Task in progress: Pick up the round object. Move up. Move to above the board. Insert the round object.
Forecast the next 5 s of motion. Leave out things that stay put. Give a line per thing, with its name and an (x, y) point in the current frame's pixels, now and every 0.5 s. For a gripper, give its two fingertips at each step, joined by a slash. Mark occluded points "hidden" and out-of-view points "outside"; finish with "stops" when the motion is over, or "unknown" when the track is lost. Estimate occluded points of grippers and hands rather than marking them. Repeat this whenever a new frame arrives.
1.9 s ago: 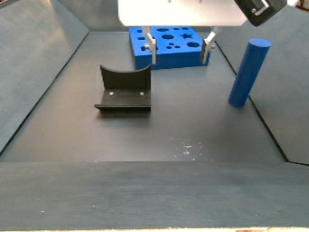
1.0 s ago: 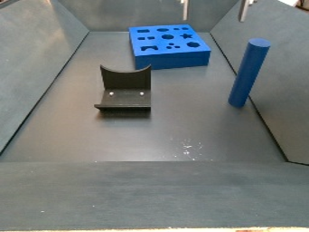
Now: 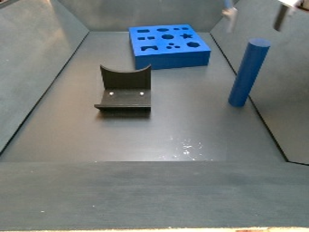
gripper: (235, 35)/(277, 33) (240, 46)/(280, 45) (250, 55)/(267, 55) (250, 54)/(266, 54) (250, 54)/(266, 54) (246, 54)/(262, 54) (242, 54)/(258, 54) stops

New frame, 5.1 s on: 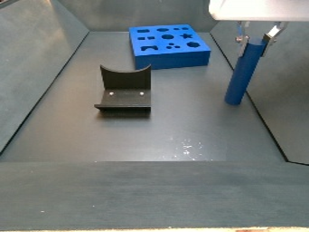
blue cylinder peg: (245, 71) (250, 66) (241, 44) (231, 22) (224, 4) hidden hidden hidden hidden hidden hidden
gripper: (241, 54)/(258, 54) (246, 47)/(264, 45) (258, 24)/(277, 22) outside outside outside outside outside outside outside outside

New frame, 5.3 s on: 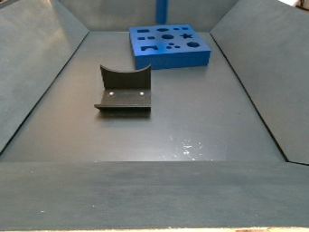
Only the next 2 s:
blue cylinder peg: (162, 1) (164, 6) (165, 11) (169, 15) (171, 16)

